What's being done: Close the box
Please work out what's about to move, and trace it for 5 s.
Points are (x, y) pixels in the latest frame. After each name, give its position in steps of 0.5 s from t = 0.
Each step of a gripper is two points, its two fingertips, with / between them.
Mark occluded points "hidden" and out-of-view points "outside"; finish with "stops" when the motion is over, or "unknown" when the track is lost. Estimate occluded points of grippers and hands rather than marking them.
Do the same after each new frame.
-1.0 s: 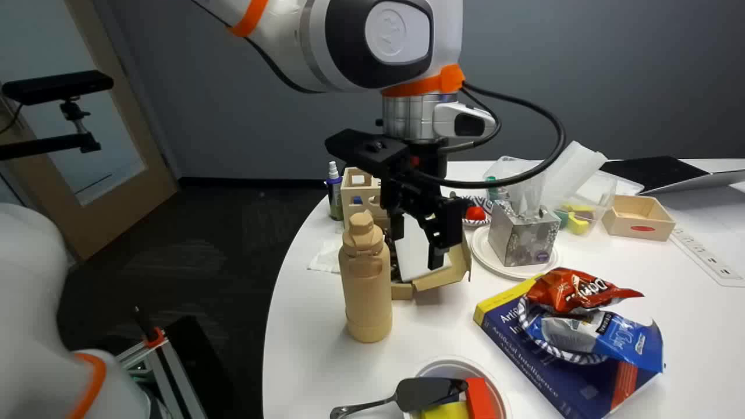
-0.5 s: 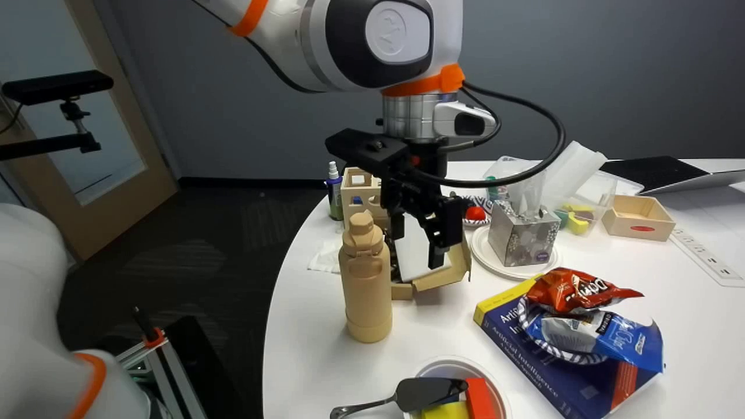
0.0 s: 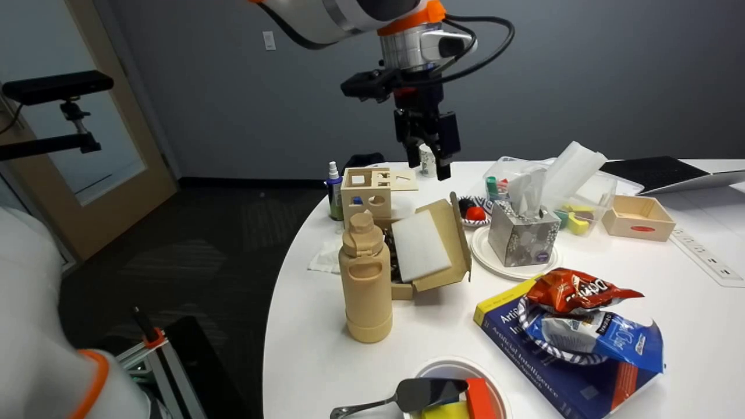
wooden sliding lid with shape cutouts: (395, 179) (395, 179) (395, 179) (395, 179) (394, 179) (393, 179) (387, 179) (379, 179) (372, 179) (367, 178) (365, 178)
gripper: (445, 180)/(417, 169) (436, 174)/(420, 166) (431, 180)/(419, 172) (437, 185)/(426, 178) (437, 192)/(426, 184) (433, 196)/(423, 187) (426, 193)/(416, 183) (419, 191)/(407, 181) (410, 192)/(398, 182) (403, 191)/(389, 181) (400, 189)/(386, 179)

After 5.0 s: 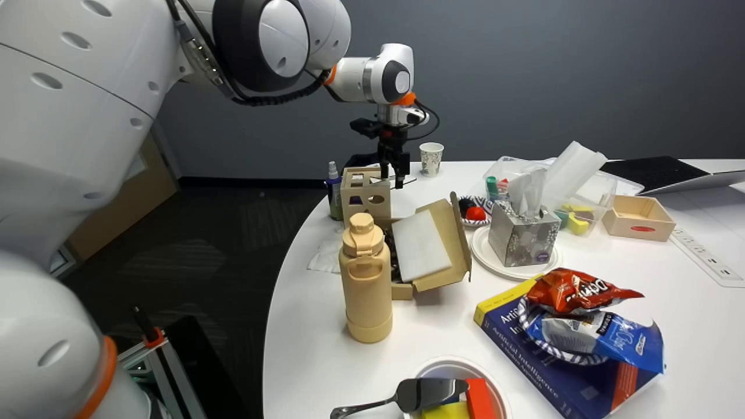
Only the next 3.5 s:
gripper: (400, 189)/(386, 179) (406, 190)/(391, 182) (407, 188)/(392, 181) (413, 188)/(398, 181) (414, 196)/(400, 189) (408, 192)/(393, 185) (405, 192)/(389, 185) (409, 179)/(393, 172)

